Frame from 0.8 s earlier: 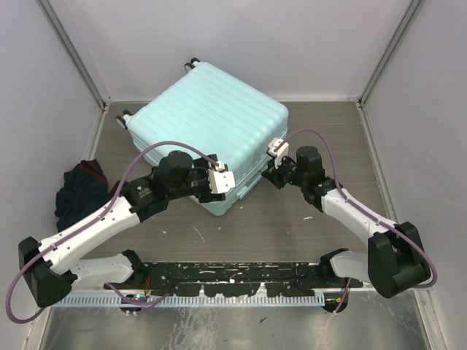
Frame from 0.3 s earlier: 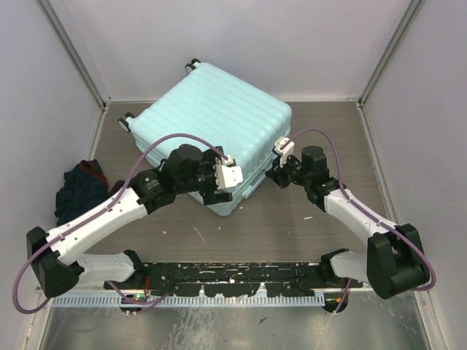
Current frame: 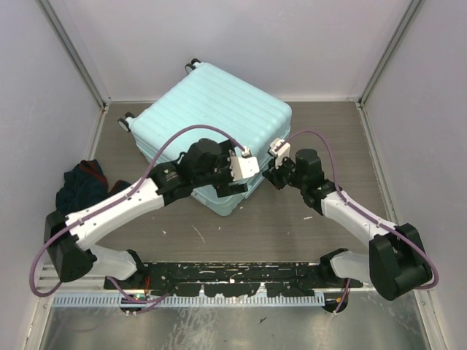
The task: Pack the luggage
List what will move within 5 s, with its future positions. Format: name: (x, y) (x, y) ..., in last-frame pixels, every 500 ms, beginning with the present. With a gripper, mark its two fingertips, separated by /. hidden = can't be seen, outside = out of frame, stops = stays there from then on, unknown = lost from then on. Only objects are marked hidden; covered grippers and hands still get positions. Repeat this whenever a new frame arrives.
light blue hard-shell suitcase: (212, 136) (207, 140) (204, 139) stops
robot's left gripper: (229, 154)/(237, 182) (210, 165)/(215, 185) (210, 180)/(214, 199) (241, 200)/(242, 219) (237, 196)/(240, 216) (235, 193)/(238, 209) (230, 199)/(232, 215) (246, 186)/(251, 203) (246, 187)/(248, 194) (231, 199)/(231, 201) (232, 198)/(236, 209)
robot's right gripper: (263, 173)/(263, 173) (249, 188)/(249, 188) (246, 184)/(246, 184) (246, 184)/(246, 184) (245, 183)/(245, 183) (247, 182)/(247, 182) (266, 173)/(266, 173) (265, 172)/(265, 172) (269, 170)/(269, 170) (273, 175)/(273, 175) (272, 178)/(272, 177)

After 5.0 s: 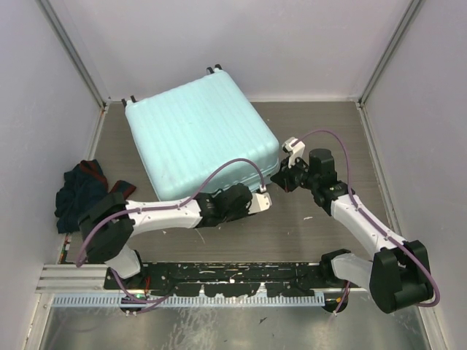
light blue hard-shell suitcase: (201, 141) (205, 143) (206, 153) (204, 158) (203, 158) (203, 157) (203, 157) (205, 157) (221, 156) (230, 155) (230, 155)
robot's left gripper: (233, 198)/(237, 207) (236, 201)/(236, 204) (220, 218)/(220, 222) (213, 225)/(212, 229) (210, 221)/(204, 239) (221, 184)/(223, 216) (154, 129)/(176, 135) (142, 155)/(161, 148) (166, 144)/(186, 142) (163, 135)/(183, 135) (111, 131)/(132, 124)
robot's right gripper: (272, 177)/(272, 177) (276, 179)/(276, 178) (282, 193)/(283, 192) (278, 190)/(278, 190) (277, 184)/(279, 183) (281, 177)/(298, 165) (281, 168)/(300, 156) (282, 173)/(300, 162) (289, 176)/(307, 164) (303, 172)/(323, 163) (331, 136)/(351, 137)

